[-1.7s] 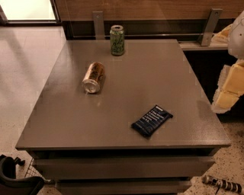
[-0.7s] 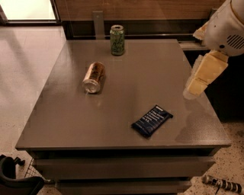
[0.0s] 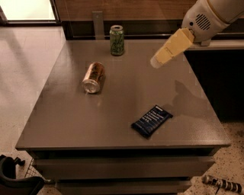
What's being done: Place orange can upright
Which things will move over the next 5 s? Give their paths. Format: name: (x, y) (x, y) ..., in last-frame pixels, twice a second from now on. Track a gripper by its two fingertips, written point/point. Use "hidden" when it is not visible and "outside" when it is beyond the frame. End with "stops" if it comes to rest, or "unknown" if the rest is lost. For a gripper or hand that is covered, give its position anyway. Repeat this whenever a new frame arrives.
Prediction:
robot gripper: (154, 64)/(181, 38) (144, 59)/(181, 42) (134, 55)/(181, 46) (127, 52)/(180, 49) (120, 50)/(173, 50) (108, 47)/(162, 52) (96, 51)/(151, 57) (86, 58)/(140, 65) (81, 61)/(134, 68) (77, 61)/(129, 66) (75, 61)/(127, 66)

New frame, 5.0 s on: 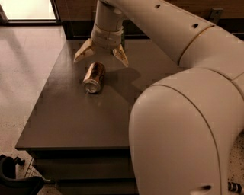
orange can: (94, 77) (94, 77) (94, 77) (99, 77) (104, 76) (107, 73) (117, 62) (126, 51) (124, 48) (122, 45) (116, 47)
robot gripper: (75, 61)/(127, 66) (75, 67)/(126, 72) (83, 75)/(119, 80) (89, 77)/(114, 79) (93, 76)/(115, 77) (96, 73)/(118, 74) (106, 61)/(127, 62) (115, 49)/(133, 49) (113, 47)/(127, 44) (111, 44)/(121, 38) (106, 48)/(114, 40)

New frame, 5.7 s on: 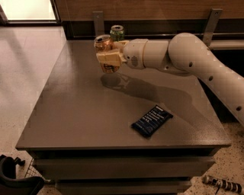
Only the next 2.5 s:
orange can: (107, 54) (104, 57) (102, 63) (103, 65) stops
robot gripper: (97, 57)/(106, 46) (94, 61)/(103, 49) (94, 66)/(101, 54) (94, 68)/(102, 57) (93, 73)/(106, 56) (92, 78)/(113, 54)

